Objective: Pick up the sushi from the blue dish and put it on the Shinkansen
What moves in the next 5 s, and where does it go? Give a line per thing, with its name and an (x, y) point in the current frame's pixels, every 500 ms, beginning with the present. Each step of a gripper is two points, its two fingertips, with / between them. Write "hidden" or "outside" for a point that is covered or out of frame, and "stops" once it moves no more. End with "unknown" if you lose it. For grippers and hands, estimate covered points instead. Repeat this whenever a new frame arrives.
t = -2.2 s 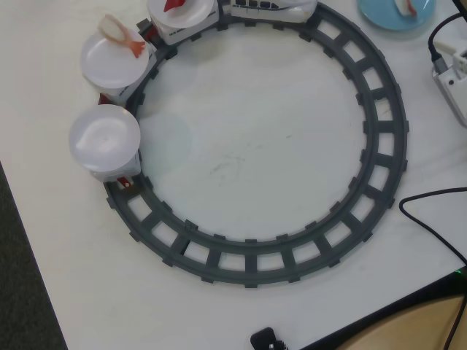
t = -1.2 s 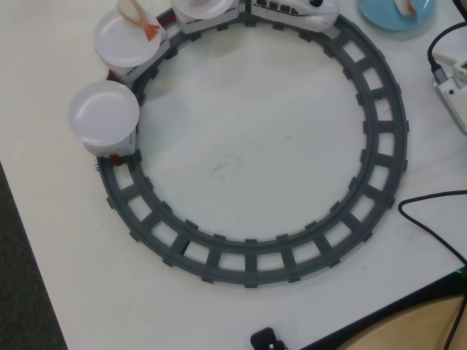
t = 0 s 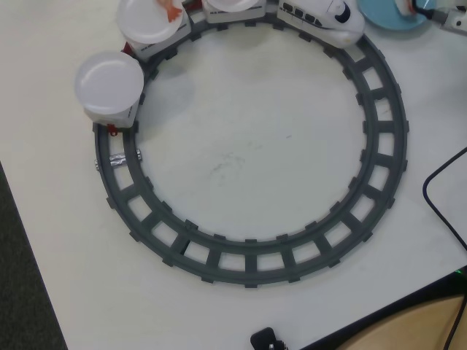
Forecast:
white sushi with red edge: (406, 4) (410, 4) (421, 4) (441, 2) (440, 19) (460, 7) (465, 13) (462, 16) (452, 28) (437, 45) (423, 62)
white toy Shinkansen train with plates: (188, 39) (200, 36) (212, 34) (223, 31) (235, 30) (247, 28) (260, 29) (272, 30) (285, 33) (298, 36) (310, 39)
shrimp sushi: (165, 1) (179, 0) (193, 0) (202, 0) (212, 0) hidden hidden hidden hidden hidden hidden
red tuna sushi: hidden hidden hidden hidden hidden hidden hidden (324, 0) (330, 3) (340, 8) (350, 13)
white robot gripper: (413, 15)/(419, 0) (406, 13)/(411, 0) (411, 10)/(418, 0) (435, 9)/(440, 0) (428, 31)/(436, 11) (450, 15)/(459, 0) (453, 23)/(462, 4) (446, 30)/(457, 9) (437, 42)/(448, 21) (424, 58)/(437, 39) (411, 74)/(425, 56)

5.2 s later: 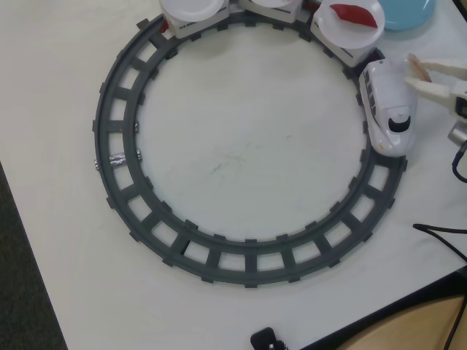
white sushi with red edge: (417, 69) (418, 70) (419, 71) (420, 66) (420, 60) (417, 52) (398, 24) (384, 17) (386, 14) (386, 12) (383, 6)
white toy Shinkansen train with plates: (315, 41) (325, 48) (336, 55) (343, 63) (350, 71) (356, 79) (360, 88) (363, 96) (365, 104) (366, 112) (367, 120)
shrimp sushi: hidden hidden (312, 0) (323, 2) (337, 4) (350, 8) (362, 15) (372, 24) (379, 36) (387, 47) (393, 57)
red tuna sushi: (354, 15) (362, 24) (370, 33) (377, 43) (384, 53) (390, 65) (395, 77) (398, 89) (401, 102) (402, 114) (402, 126)
white robot gripper: (406, 80)/(420, 63) (409, 83)/(421, 62) (412, 85)/(421, 61) (414, 80)/(420, 53) (416, 73)/(419, 44) (414, 65)/(416, 35) (394, 37)/(398, 7) (380, 30)/(382, 1) (381, 28)/(385, 0) (381, 26)/(385, 0) (378, 21)/(383, 0)

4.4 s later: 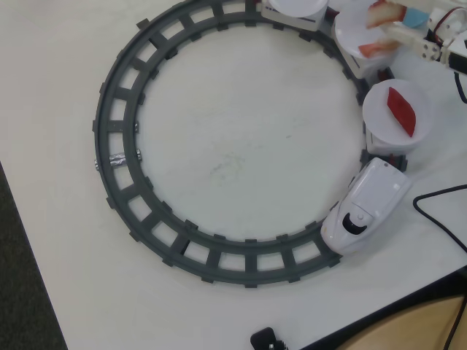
white sushi with red edge: (386, 14) (385, 6) (378, 7) (374, 8) (377, 5) (373, 15) (371, 17) (376, 26) (381, 34) (385, 45) (389, 56)
white toy Shinkansen train with plates: (366, 111) (367, 119) (367, 127) (366, 134) (365, 141) (363, 148) (359, 156) (355, 165) (350, 174) (345, 182) (340, 190)
shrimp sushi: (385, 45) (392, 55) (398, 66) (403, 76) (407, 87) (409, 101) (411, 115) (410, 129) (409, 144) (407, 156) (403, 168)
red tuna sushi: (402, 112) (402, 124) (400, 136) (398, 148) (395, 160) (390, 173) (385, 185) (377, 196) (369, 207) (359, 216) (350, 225)
white robot gripper: (381, 28)/(385, 0) (379, 20)/(385, 0) (372, 21)/(379, 0) (367, 22)/(375, 0) (370, 20)/(378, 0) (367, 31)/(375, 1) (366, 34)/(374, 4) (370, 42)/(379, 12) (374, 50)/(384, 21) (379, 59)/(390, 29) (385, 62)/(396, 32)

